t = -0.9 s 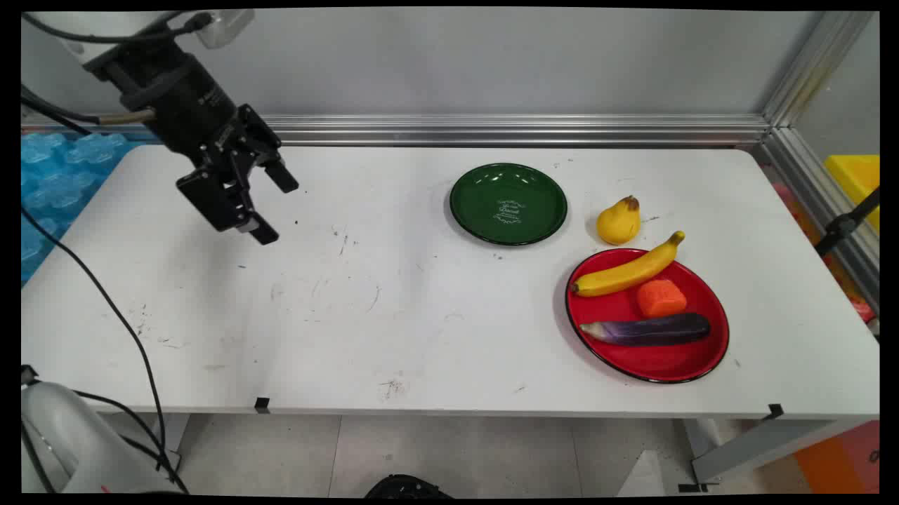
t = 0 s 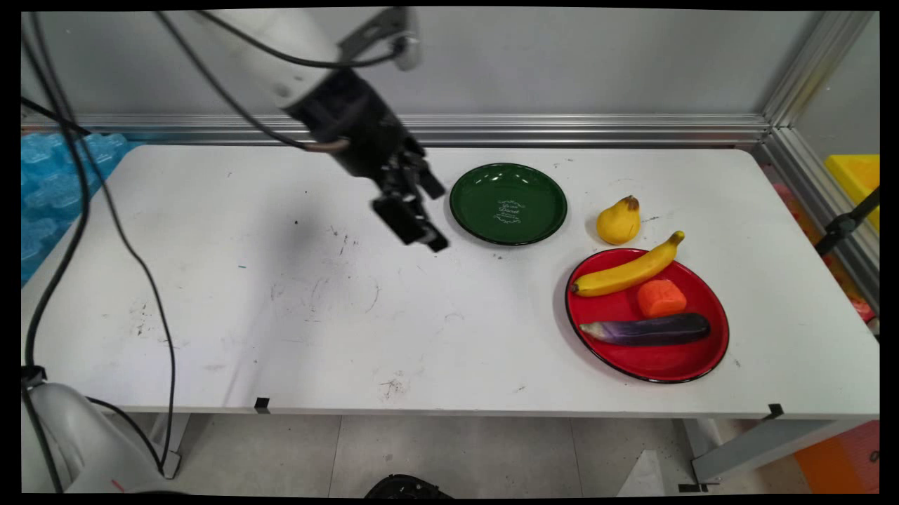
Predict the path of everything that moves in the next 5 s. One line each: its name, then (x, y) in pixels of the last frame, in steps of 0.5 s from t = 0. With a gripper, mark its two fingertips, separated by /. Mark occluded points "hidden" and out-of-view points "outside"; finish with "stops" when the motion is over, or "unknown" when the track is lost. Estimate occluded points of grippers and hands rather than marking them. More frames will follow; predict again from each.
purple eggplant: (650, 330) (650, 330) (650, 330) (650, 330) (650, 330) (650, 330) (651, 330) (651, 323) (633, 292) (613, 260) (544, 238)
black robot gripper: (442, 247)/(441, 195) (507, 269)/(502, 220) (571, 292)/(562, 244) (620, 316)/(609, 270) (641, 344)/(628, 296) (648, 356)/(637, 308) (648, 359)/(640, 315) (645, 343)/(640, 316) (619, 309)/(614, 284) (589, 275)/(584, 252) (514, 251)/(517, 229)

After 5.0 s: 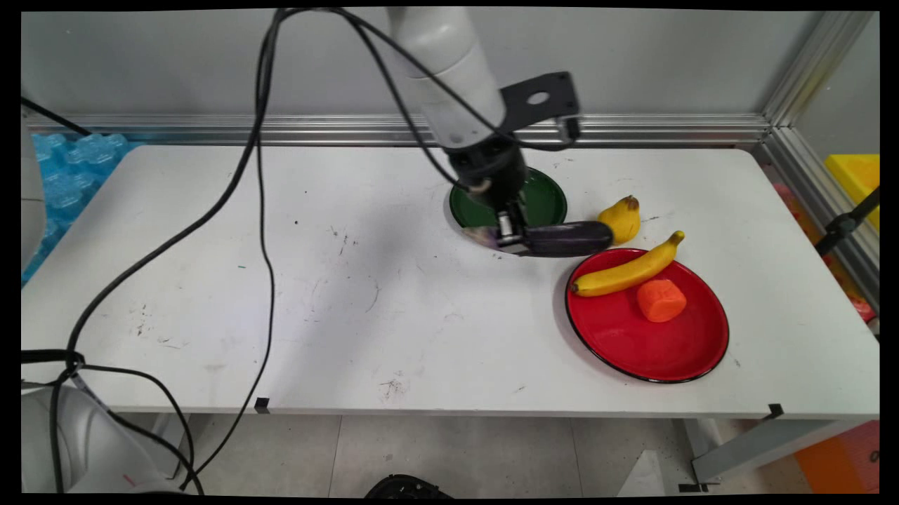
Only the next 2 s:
purple eggplant: (544, 238) (507, 246) (496, 270) (492, 286) (489, 296)
black robot gripper: (514, 251)/(517, 229) (475, 255)/(481, 234) (465, 278)/(474, 259) (463, 295)/(474, 271) (463, 308)/(477, 273)

